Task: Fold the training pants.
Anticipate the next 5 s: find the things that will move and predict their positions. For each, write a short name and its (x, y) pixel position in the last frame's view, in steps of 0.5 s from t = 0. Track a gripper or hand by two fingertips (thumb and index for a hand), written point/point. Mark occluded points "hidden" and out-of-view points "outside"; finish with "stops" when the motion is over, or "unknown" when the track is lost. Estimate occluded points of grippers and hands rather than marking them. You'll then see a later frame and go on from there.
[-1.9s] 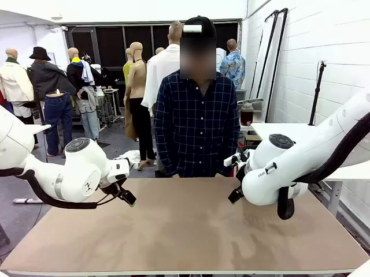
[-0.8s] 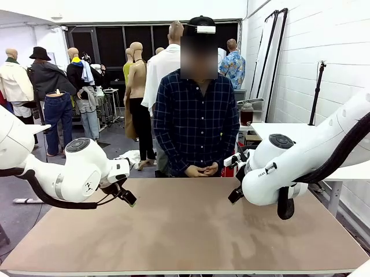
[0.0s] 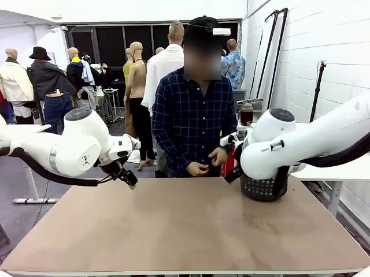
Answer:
grey training pants: (264, 178) (264, 178) (264, 178) (263, 165) (261, 118) (224, 81) (180, 62) (168, 130) (182, 151) (185, 153) (187, 152)
hand on the left: (208, 166)/(208, 171) (204, 162)/(206, 167) (206, 154)/(208, 158) (206, 150)/(208, 154) (205, 128)/(210, 133) (199, 78)/(207, 80) (168, 12)/(162, 5) (161, 81)/(156, 78) (192, 138)/(198, 144) (193, 139)/(198, 145) (187, 116)/(187, 124)
hand on the right: (209, 156)/(213, 163) (251, 139)/(257, 146) (259, 158)/(268, 162) (261, 149)/(270, 152) (257, 80)/(265, 78) (210, 44)/(209, 40) (164, 18)/(156, 14) (174, 87)/(168, 85) (188, 92)/(186, 99) (185, 112)/(181, 118) (211, 116)/(203, 118)
robot's left gripper: (133, 188)/(117, 179) (135, 174)/(118, 165) (134, 165)/(117, 156) stops
robot's right gripper: (243, 174)/(228, 183) (246, 158)/(230, 167) (247, 151)/(232, 160) (247, 148)/(231, 157) stops

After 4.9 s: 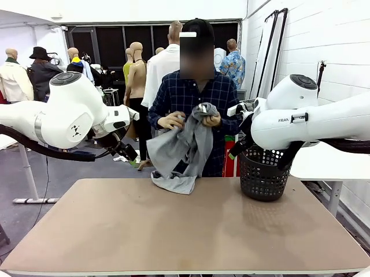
grey training pants: (184, 149) (201, 160) (192, 164) (187, 170) (188, 181) (187, 159) (186, 107) (190, 104) (192, 122) (191, 132) (191, 136)
hand on the left: (184, 115)/(184, 123) (198, 119)/(198, 124) (188, 115)/(189, 120) (178, 119)/(179, 125) (168, 136)/(168, 142) (155, 104)/(158, 112) (149, 27)/(146, 32) (150, 17)/(143, 30) (153, 47)/(153, 53) (166, 69)/(170, 66) (176, 78)/(180, 75)
hand on the right: (211, 117)/(203, 119) (209, 115)/(201, 117) (205, 126)/(197, 131) (207, 134)/(200, 141) (212, 140)/(208, 147) (216, 101)/(213, 109) (224, 23)/(221, 28) (232, 16)/(226, 30) (222, 43)/(218, 59) (202, 65)/(199, 74) (194, 76)/(189, 82)

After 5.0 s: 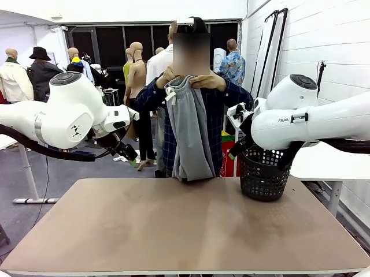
grey training pants: (191, 136) (195, 135) (195, 133) (188, 134) (179, 127) (171, 114) (169, 106) (168, 107) (177, 125) (181, 134) (178, 140)
hand on the left: (176, 78)/(180, 75) (176, 88)/(184, 83) (168, 74)/(174, 59) (174, 73)/(180, 72) (179, 56)/(179, 64) (182, 35)/(175, 43) (177, 25)/(168, 32) (168, 27)/(160, 36) (179, 55)/(175, 62) (176, 76)/(171, 84) (175, 84)/(171, 93)
hand on the right: (194, 76)/(189, 82) (202, 72)/(197, 78) (205, 71)/(201, 78) (199, 72)/(194, 78) (196, 103)/(188, 111) (194, 144)/(186, 155) (199, 164)/(195, 173) (208, 173)/(207, 179) (198, 89)/(193, 94) (189, 76)/(186, 83) (181, 81)/(178, 88)

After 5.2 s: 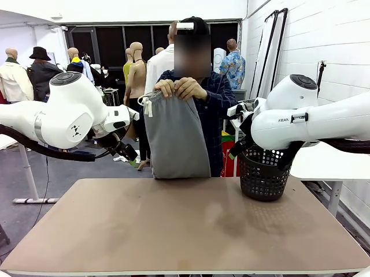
grey training pants: (177, 142) (176, 138) (175, 136) (180, 145) (182, 147) (182, 149) (182, 153) stops
hand on the left: (175, 87)/(171, 96) (180, 85)/(174, 93) (183, 85)/(176, 94) (190, 102)/(183, 110) (194, 106)/(187, 114) (190, 110)/(183, 118) (190, 117)/(182, 125) (190, 118)/(183, 126) (193, 117)/(185, 126) stops
hand on the right: (179, 83)/(175, 90) (206, 79)/(206, 86) (220, 140)/(219, 148) (232, 167)/(233, 175) (235, 171)/(236, 179) stops
robot's left gripper: (133, 163)/(116, 154) (133, 163)/(116, 154) (133, 163)/(116, 154) (133, 163)/(116, 154) (133, 163)/(116, 154) (133, 163)/(116, 154) (131, 166)/(121, 151) (124, 168)/(121, 150) (124, 168)/(122, 150) (122, 166)/(123, 148) (132, 171)/(134, 153)
robot's right gripper: (247, 148)/(231, 157) (247, 148)/(231, 157) (247, 148)/(231, 157) (247, 148)/(231, 157) (247, 148)/(231, 157) (247, 147)/(231, 157) (241, 144)/(232, 158) (235, 145)/(232, 161) (236, 144)/(232, 160) (231, 146)/(230, 162) (224, 144)/(223, 160)

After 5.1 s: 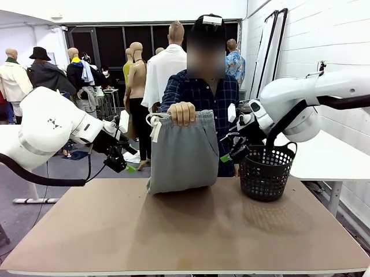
hand on the left: (194, 116)/(187, 125) (194, 117)/(187, 125) (196, 117)/(189, 125) (195, 117)/(188, 126) (196, 116)/(189, 125) (196, 115)/(189, 124) (201, 111)/(192, 122) (207, 103)/(196, 119) (205, 100)/(197, 118) (206, 101)/(198, 120) (206, 102)/(198, 121)
robot's left gripper: (134, 171)/(136, 153) (137, 171)/(139, 154) (140, 169)/(141, 152) (150, 170)/(152, 152) (156, 161)/(156, 144) (159, 157)/(159, 140) (162, 149)/(161, 133) (167, 144)/(165, 129) (170, 143)/(168, 129) (171, 141)/(170, 129) (172, 144)/(172, 131)
robot's right gripper: (221, 144)/(221, 159) (218, 145)/(219, 160) (217, 145)/(218, 160) (215, 141)/(215, 156) (212, 136)/(213, 152) (213, 135)/(214, 151) (210, 128)/(210, 143) (208, 129)/(208, 144) (207, 128)/(207, 143) (204, 128)/(205, 142) (203, 126)/(203, 139)

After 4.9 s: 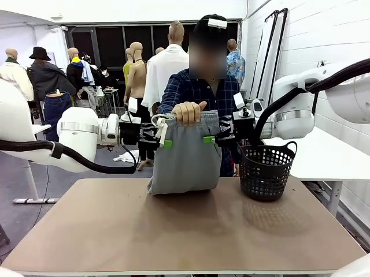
hand on the left: (206, 103)/(198, 121) (206, 101)/(198, 120) (205, 99)/(197, 118) (206, 101)/(196, 120) (203, 108)/(192, 125) (182, 132)/(174, 144) (161, 156)/(156, 163) (157, 167)/(152, 174) (157, 175)/(153, 182) stops
hand on the right: (236, 170)/(237, 177) (236, 170)/(237, 177) (236, 170)/(237, 177) (236, 170)/(237, 177) (235, 170)/(236, 177) (230, 172)/(234, 178) (224, 173)/(231, 178) outside outside outside outside
robot's left gripper: (171, 143)/(171, 131) (177, 143)/(177, 133) (177, 138)/(177, 134) (174, 133)/(174, 132) (176, 137)/(176, 137) stops
robot's right gripper: (203, 126)/(203, 139) (201, 130)/(201, 137) (198, 132)/(198, 134) stops

